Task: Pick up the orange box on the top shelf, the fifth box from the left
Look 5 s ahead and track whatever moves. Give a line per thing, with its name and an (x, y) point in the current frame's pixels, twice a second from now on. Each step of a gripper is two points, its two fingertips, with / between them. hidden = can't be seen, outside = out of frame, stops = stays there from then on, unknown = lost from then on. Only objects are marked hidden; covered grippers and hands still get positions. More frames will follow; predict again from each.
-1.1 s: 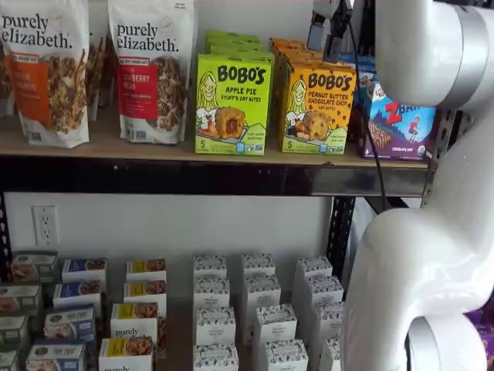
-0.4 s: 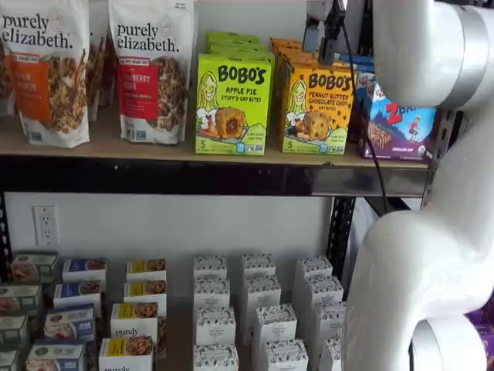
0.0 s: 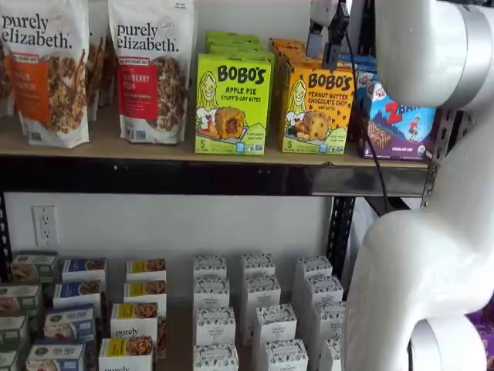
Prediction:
robot gripper: (329, 70)/(312, 57) (329, 71)/(312, 59) (328, 77)/(311, 64) (327, 86)/(310, 73) (327, 91)/(310, 78) (326, 93)/(310, 80) (324, 95)/(312, 85) (323, 97)/(315, 90) (323, 97)/(316, 91) (323, 96)/(316, 91) (326, 89)/(319, 84)

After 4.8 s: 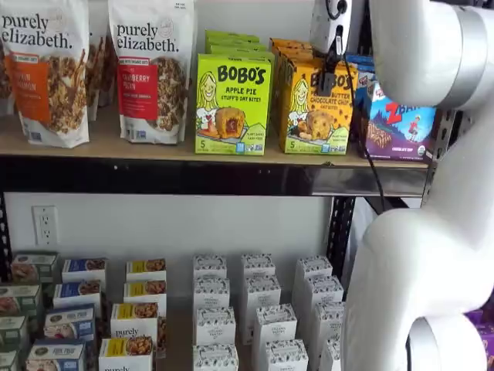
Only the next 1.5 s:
orange Bobo's peanut butter box: (319, 107) (322, 90) (333, 76) (356, 88)
robot gripper: (324, 96)/(317, 90) (329, 79)/(322, 74) (340, 63)/(332, 60) (364, 75)/(354, 71)

